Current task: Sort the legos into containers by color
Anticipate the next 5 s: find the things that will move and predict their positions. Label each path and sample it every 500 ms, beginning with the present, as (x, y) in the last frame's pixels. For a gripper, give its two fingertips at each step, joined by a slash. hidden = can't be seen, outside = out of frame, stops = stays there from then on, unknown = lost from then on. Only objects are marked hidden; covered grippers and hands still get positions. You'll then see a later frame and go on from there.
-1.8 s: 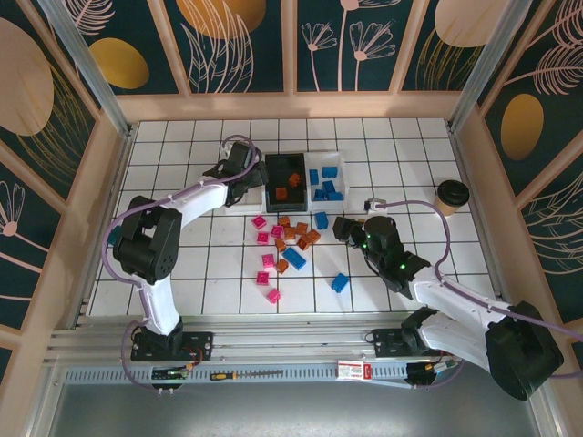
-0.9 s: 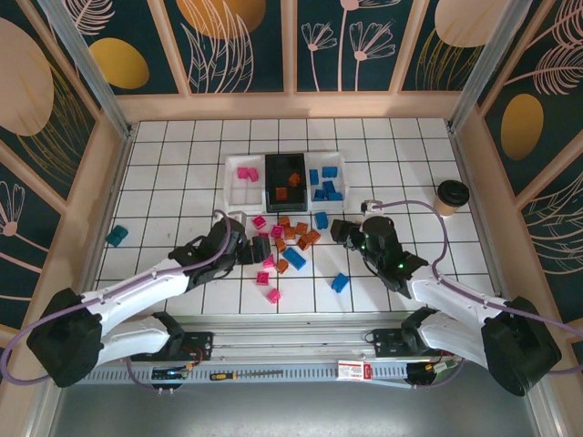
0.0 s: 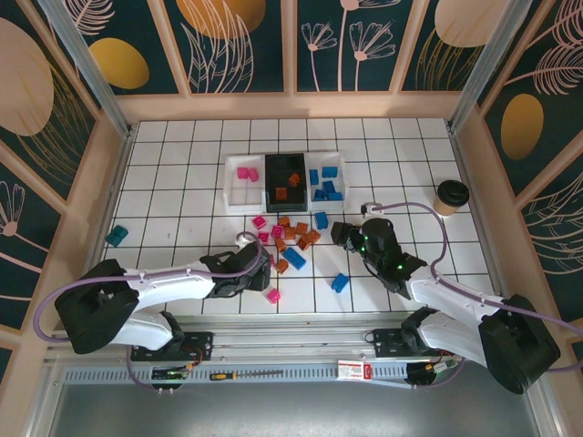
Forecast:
robot's left gripper: (250, 274)/(265, 275) (252, 255)/(261, 256) (242, 180)/(251, 179) (240, 167)/(257, 163) (248, 193)/(274, 191) (263, 260)/(285, 265) (267, 295)/(282, 301) (271, 291)/(277, 293) (248, 209)/(254, 209) (239, 178)/(245, 177) (234, 167)/(260, 161)
robot's right gripper: (337, 224)/(355, 226) (338, 226)/(356, 228) (338, 225)/(357, 227) (341, 222)/(359, 225) (343, 225)/(361, 227) (343, 229)/(361, 231) (342, 229)/(361, 232) (342, 229)/(361, 232) (343, 229)/(361, 231) (344, 231)/(363, 233) (341, 237)/(359, 239)

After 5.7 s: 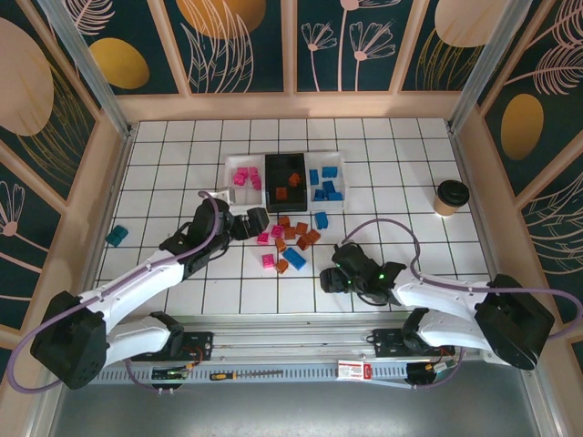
small blue lego brick: hidden (329, 285) (326, 232) (364, 259) (367, 270) (360, 275) (353, 279) (335, 241) (323, 187) hidden (315, 174)
robot's left gripper: (236, 220)/(263, 214) (235, 228)/(261, 222) (233, 241)/(259, 234) (230, 250)/(256, 242) (232, 253)/(257, 245) (233, 254)/(259, 247) (233, 254)/(259, 247) (234, 254)/(259, 246) (235, 251)/(261, 243) (236, 249)/(258, 243) (255, 247)/(273, 247)
robot's right gripper: (326, 278)/(345, 275) (322, 271)/(329, 269) (327, 193)/(333, 193) (314, 171)/(330, 171) (342, 224)/(361, 228) (350, 261)/(369, 265) (350, 269)/(363, 271) (324, 237)/(334, 238) (316, 172)/(326, 172) (315, 162)/(335, 165) (323, 193)/(343, 196)

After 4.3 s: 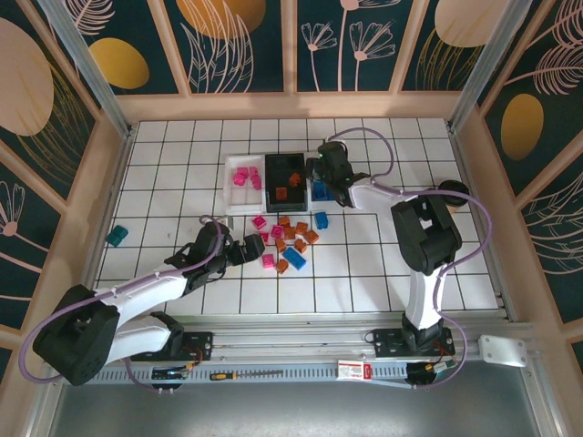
pink lego brick: (268, 260) (268, 260) hidden hidden hidden hidden (241, 191) hidden (241, 191) stops
robot's left gripper: (234, 250)/(260, 243) (251, 244)/(272, 243) (257, 251)/(274, 252) (260, 257)/(269, 258) (247, 232)/(256, 232) (235, 177)/(243, 175) (234, 173)/(252, 169) (220, 182)/(249, 172) (210, 206)/(238, 196) (209, 210)/(237, 200) (211, 220)/(239, 210)
robot's right gripper: (313, 164)/(333, 166) (316, 179)/(337, 181) (329, 191)/(349, 194) (335, 198)/(355, 202) (338, 199)/(358, 203) (341, 204)/(360, 208) (329, 226)/(347, 227) (280, 264)/(297, 257) (271, 274)/(288, 265) (276, 274)/(283, 269) (281, 203)/(290, 200)

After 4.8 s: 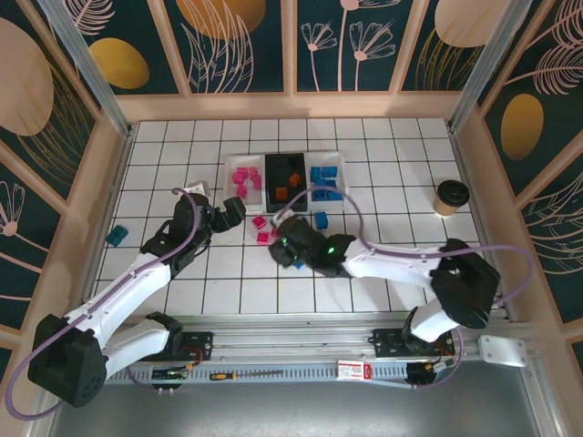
long blue lego brick: (293, 258) (293, 258) (293, 258) (293, 258) hidden hidden (285, 259) (285, 258) (301, 209) (318, 172) hidden
robot's left gripper: (209, 213)/(237, 203) (219, 228)/(246, 220) (228, 233)/(256, 227) (227, 236)/(255, 230) (228, 237)/(255, 231) (227, 240)/(255, 234) (227, 241)/(255, 235) (228, 241)/(255, 235) (229, 241)/(257, 235) (230, 239)/(258, 233) (235, 234)/(261, 229)
robot's right gripper: (275, 248)/(283, 243) (279, 178)/(287, 176) (273, 176)/(292, 171) (282, 237)/(302, 228) (292, 256)/(309, 247) (281, 262)/(297, 251) (283, 268)/(300, 258) (287, 265)/(294, 260) (298, 223)/(306, 220) (318, 176)/(327, 176) (302, 183)/(321, 182)

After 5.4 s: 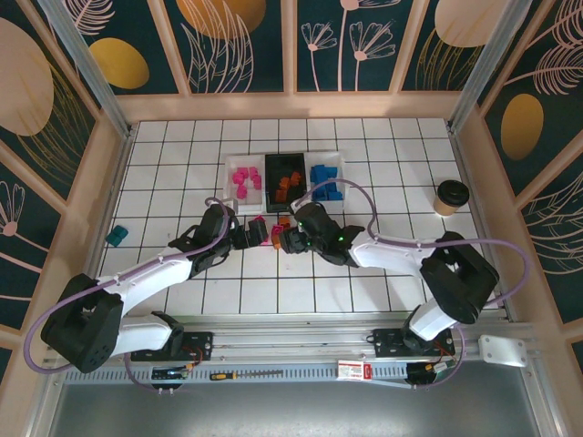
robot's left gripper: (233, 233)/(261, 228) (233, 234)/(261, 229) (232, 235)/(261, 230) (233, 235)/(261, 230) (235, 235)/(261, 231) (232, 234)/(260, 229) (223, 228)/(252, 222) (222, 229)/(251, 223) (222, 231)/(251, 224) (225, 232)/(254, 226) (230, 235)/(258, 231)
robot's right gripper: (285, 236)/(303, 229) (284, 244)/(300, 235) (288, 242)/(295, 238) (281, 190)/(289, 187) (277, 173)/(286, 172) (277, 181)/(295, 178) (271, 241)/(290, 236) (269, 241)/(282, 238) (273, 241)/(279, 239) (284, 188)/(290, 187) (275, 175)/(289, 173)

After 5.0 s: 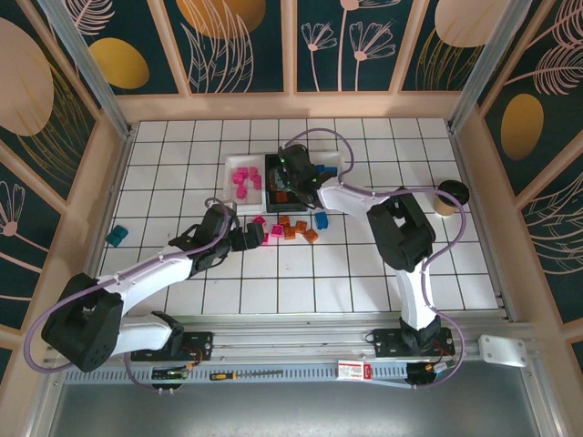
pink lego brick: (262, 238) hidden hidden hidden hidden hidden hidden (245, 186) stops
orange lego brick: (311, 237) (311, 237) (311, 237) (311, 237) (311, 237) hidden hidden hidden hidden hidden (293, 197)
robot's left gripper: (229, 235)/(258, 231) (248, 233)/(270, 234) (251, 234)/(268, 236) (259, 234)/(266, 235) (241, 205)/(247, 205) (238, 177)/(246, 175) (229, 170)/(254, 165) (226, 218)/(255, 212) (220, 236)/(248, 229) stops
robot's right gripper: (276, 175)/(288, 174) (286, 184)/(303, 183) (295, 187)/(313, 186) (298, 188)/(316, 188) (306, 196)/(324, 196) (313, 215)/(331, 215) (304, 244)/(323, 241) (301, 239)/(317, 235) (303, 239)/(311, 236) (276, 182)/(285, 180) (275, 175)/(291, 174)

